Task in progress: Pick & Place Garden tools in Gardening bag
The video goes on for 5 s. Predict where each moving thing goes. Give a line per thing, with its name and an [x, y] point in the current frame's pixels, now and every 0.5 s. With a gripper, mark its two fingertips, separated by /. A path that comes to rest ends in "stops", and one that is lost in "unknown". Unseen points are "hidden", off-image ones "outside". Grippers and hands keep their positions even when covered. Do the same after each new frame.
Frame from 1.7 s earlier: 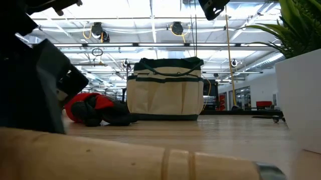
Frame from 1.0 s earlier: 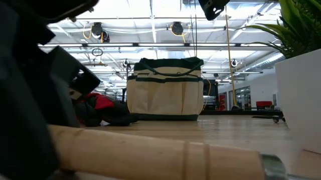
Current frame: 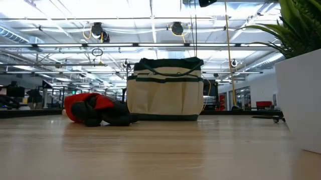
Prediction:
wooden-handled hand rake: hidden hidden [169, 3] [171, 19] [170, 25] [168, 10] hidden hidden hidden hidden [174, 8]
robot's left gripper: outside outside [129, 9]/[126, 6] [139, 23]/[139, 23] [141, 30]/[142, 30] [150, 8]/[152, 6] outside outside outside outside [159, 2]/outside
robot's right gripper: outside outside outside outside/[178, 3] [180, 10]/[179, 14] outside outside outside outside outside [166, 2]/[168, 5]

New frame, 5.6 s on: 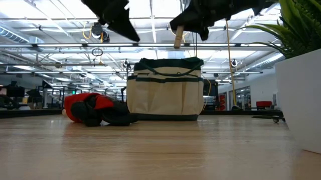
wooden-handled hand rake: [181, 27] [187, 35] [182, 32] [178, 29] [175, 22] [174, 8] [179, 3] [187, 1] [183, 3] [180, 5] [177, 11]
robot's left gripper: [136, 40]/[139, 40] [143, 46]/[142, 48] [158, 33]/[159, 33] [160, 31]/[159, 33] [160, 20]/[157, 28] [178, 4]/[175, 16] outside/[181, 6] outside/[184, 0] outside outside [178, 0]/[178, 3]
robot's right gripper: [171, 26]/[172, 28] [178, 38]/[179, 40] [181, 40]/[181, 42] [171, 44]/[170, 46] [167, 27]/[167, 30] [167, 3]/[165, 9] outside outside outside outside [159, 5]/[159, 9]

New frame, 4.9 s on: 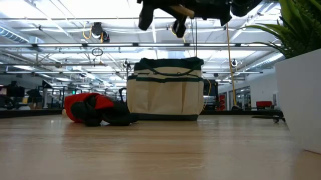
wooden-handled hand rake: [177, 7] [176, 29] [179, 51] hidden hidden hidden hidden hidden hidden hidden hidden
robot's left gripper: outside [167, 12]/[168, 13] [154, 37]/[154, 37] [137, 61]/[137, 61] [138, 62]/[138, 62] [136, 63]/[136, 63] [137, 62]/[137, 63] [150, 56]/[150, 56] [150, 60]/[150, 60] [137, 55]/[138, 55] [105, 70]/[106, 71]
robot's right gripper: [158, 0]/[158, 5] [166, 28]/[165, 31] [172, 55]/[172, 56] [165, 69]/[165, 69] [164, 84]/[163, 82] [163, 86]/[162, 84] [165, 74]/[164, 72] [166, 77]/[165, 76] [173, 87]/[173, 87] [171, 81]/[171, 80] [163, 68]/[161, 68]

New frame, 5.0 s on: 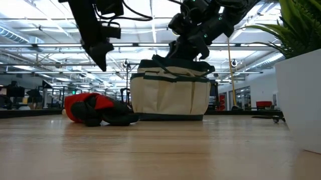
wooden-handled hand rake: [86, 111] [86, 111] [86, 111] [86, 111] [86, 111] [86, 111] hidden [133, 44] [132, 30] [130, 17] [129, 3]
robot's left gripper: [105, 70]/[106, 71] [96, 74]/[99, 77] [87, 93]/[90, 96] [84, 107]/[88, 110] [75, 112]/[79, 116] [76, 115]/[78, 116] [90, 105]/[92, 106] [127, 51]/[128, 50] [132, 23]/[131, 20] outside outside
robot's right gripper: [163, 68]/[161, 68] [162, 58]/[160, 58] [166, 45]/[166, 47] [165, 42]/[166, 45] [165, 40]/[165, 43] [165, 41]/[165, 43] [165, 41]/[165, 44] [162, 35]/[162, 38] [153, 17]/[154, 20] outside outside

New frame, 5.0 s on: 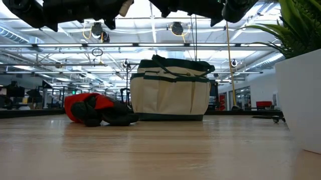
wooden-handled hand rake: [129, 3] [137, 3] [139, 3] [136, 2] [137, 2] [138, 2] [139, 2] [141, 4] [143, 8] [146, 13] [148, 21]
robot's left gripper: outside outside outside outside outside outside outside [146, 1]/outside [147, 9]/[143, 4] [150, 18]/[147, 14] [152, 27]/[150, 21]
robot's right gripper: outside outside outside outside outside outside outside outside outside [146, 5]/[144, 8] [147, 19]/[146, 22]

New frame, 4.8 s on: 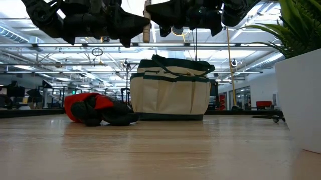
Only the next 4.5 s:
wooden-handled hand rake: [147, 16] [150, 28] [160, 41] [168, 51] [173, 58] [178, 65] [181, 72] [180, 77] stops
robot's left gripper: [151, 23]/[149, 19] [151, 36]/[151, 30] [150, 46]/[150, 41] [150, 46]/[150, 41] [149, 50]/[149, 45] [149, 51]/[149, 46] [150, 44]/[147, 40] [148, 50]/[144, 52] [146, 53]/[144, 54] [151, 60]/[146, 63]
robot's right gripper: [146, 13]/[145, 16] [149, 28]/[148, 30] [159, 39]/[158, 41] [171, 56]/[170, 58] [178, 69]/[177, 70] [182, 74]/[181, 75] [183, 81]/[181, 82] [181, 84]/[179, 84] stops

